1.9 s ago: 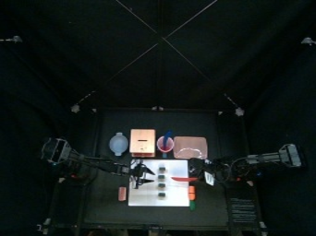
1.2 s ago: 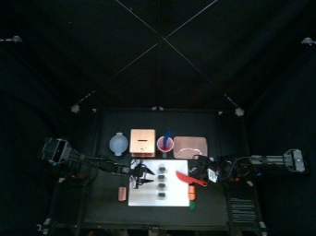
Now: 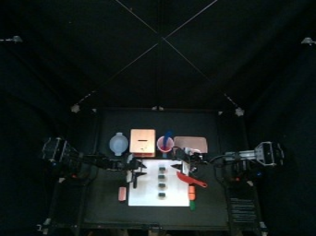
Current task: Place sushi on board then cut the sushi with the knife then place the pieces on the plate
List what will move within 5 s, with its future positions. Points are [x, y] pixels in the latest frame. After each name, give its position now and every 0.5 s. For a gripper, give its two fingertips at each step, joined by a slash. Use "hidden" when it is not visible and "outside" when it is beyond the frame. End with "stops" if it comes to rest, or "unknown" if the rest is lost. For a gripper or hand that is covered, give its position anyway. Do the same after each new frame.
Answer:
sushi roll piece: [162, 169] [162, 169] [162, 169] [165, 168] [178, 157] [179, 152] hidden [179, 152] [179, 152] [179, 152] hidden
sushi roll piece: [161, 177] [161, 177] [161, 177] [161, 177] [161, 177] [161, 177] [161, 177] [161, 177] [161, 177] [162, 177] [176, 165]
right gripper: [172, 158]/[170, 166] [163, 162]/[163, 169] [161, 165]/[161, 170] [163, 165]/[163, 169] [176, 155]/[175, 159] [178, 148]/[175, 154] [173, 157]/[171, 165] [162, 169]/[162, 176] [161, 172]/[161, 179] [160, 174]/[160, 179] [174, 163]/[173, 167]

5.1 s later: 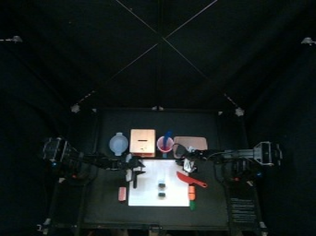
sushi roll piece: [180, 162] hidden hidden [191, 152] [191, 152] [191, 152] [191, 152] [191, 152] [191, 152] [191, 152] hidden
sushi roll piece: [161, 186] [161, 186] [161, 186] [161, 186] [161, 186] [163, 184] [171, 172] [187, 158] [194, 153] [197, 152] [198, 152]
right gripper: [178, 160]/[176, 164] [178, 159]/[176, 165] [178, 158]/[176, 166] [171, 169]/[171, 177] [163, 181]/[164, 188] [161, 181]/[162, 186] [169, 170]/[169, 174] [185, 155]/[184, 159] [194, 149]/[191, 154] [194, 150]/[191, 157] [176, 168]/[175, 176]

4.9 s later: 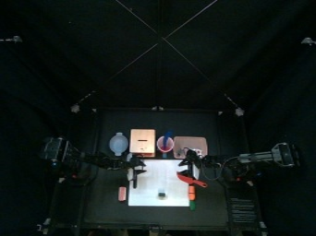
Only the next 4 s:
sushi roll piece: [162, 195] [162, 195] [162, 195] [163, 193] [171, 177] [187, 148] [191, 141] stops
right gripper: [178, 165]/[177, 173] [166, 183]/[165, 192] [161, 190]/[161, 197] [161, 191]/[161, 195] [169, 175]/[168, 179] [187, 146]/[185, 150] [190, 139]/[188, 142] stops

